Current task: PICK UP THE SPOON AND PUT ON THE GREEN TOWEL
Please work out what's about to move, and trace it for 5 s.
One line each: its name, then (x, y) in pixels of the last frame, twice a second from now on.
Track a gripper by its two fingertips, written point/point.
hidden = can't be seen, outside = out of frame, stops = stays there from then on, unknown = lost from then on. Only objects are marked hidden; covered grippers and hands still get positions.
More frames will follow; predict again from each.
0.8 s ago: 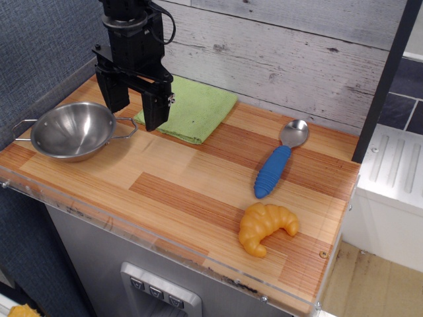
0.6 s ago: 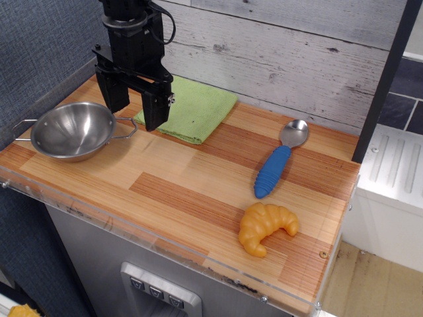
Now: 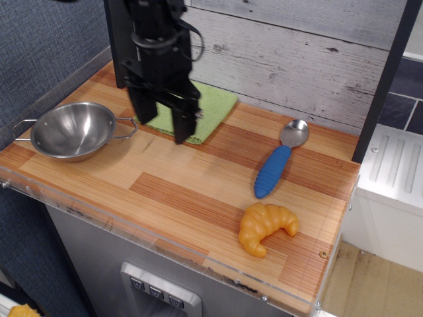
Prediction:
spoon with blue handle: (280, 159) (280, 159) (280, 159) (280, 159) (284, 152) (272, 139) (199, 122) (189, 110) (184, 111) (187, 120) (188, 121)
black robot gripper: (146, 123)/(181, 143) (234, 133)/(276, 158) (253, 144)/(296, 169) (251, 162)/(293, 186) (258, 161)/(289, 178) (250, 150)/(270, 160) (176, 131)/(196, 141) (167, 119)/(188, 129) (161, 114)/(184, 124) (163, 110)/(197, 124) (184, 116)/(223, 138)

